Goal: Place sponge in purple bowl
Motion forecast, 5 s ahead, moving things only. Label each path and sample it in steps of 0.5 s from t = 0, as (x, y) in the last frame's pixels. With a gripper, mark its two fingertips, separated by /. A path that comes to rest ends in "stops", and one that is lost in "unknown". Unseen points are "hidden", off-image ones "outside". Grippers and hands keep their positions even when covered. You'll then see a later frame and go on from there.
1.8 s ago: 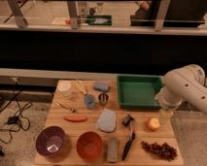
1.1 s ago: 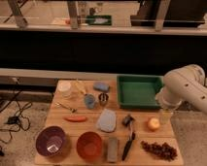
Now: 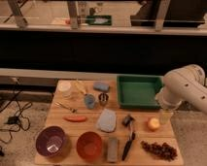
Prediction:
robot's right gripper: (162, 122)/(156, 98) (162, 122)/(156, 98) (162, 122)/(156, 98) (162, 122)/(156, 98) (161, 123)/(155, 99) (152, 124)/(145, 100) (133, 126)/(126, 102) (115, 128)/(109, 104) (107, 127)/(103, 103) (107, 127)/(103, 103) (97, 117)/(96, 96)

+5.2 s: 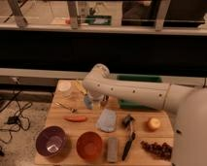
robot's right gripper: (95, 112)/(94, 92) (94, 101)/(95, 83) (95, 100)/(96, 82) (91, 98)/(92, 80) (88, 93)/(89, 76) (92, 86)/(94, 70) (99, 88)/(101, 72) (96, 91)/(98, 75) (96, 91)/(98, 75) (96, 91)/(99, 76) (98, 90)/(102, 75)

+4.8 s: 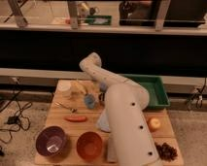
blue sponge: (102, 87) (102, 87) (102, 87) (101, 87) (101, 88) (101, 88) (101, 85) (101, 82) stops
robot's right gripper: (97, 91)/(100, 76) (100, 90)/(103, 75) (99, 93)/(103, 79) (100, 93)/(103, 80) (102, 89)/(103, 84) (102, 86)/(102, 85) (102, 83)/(103, 82) (102, 80)/(102, 79) stops

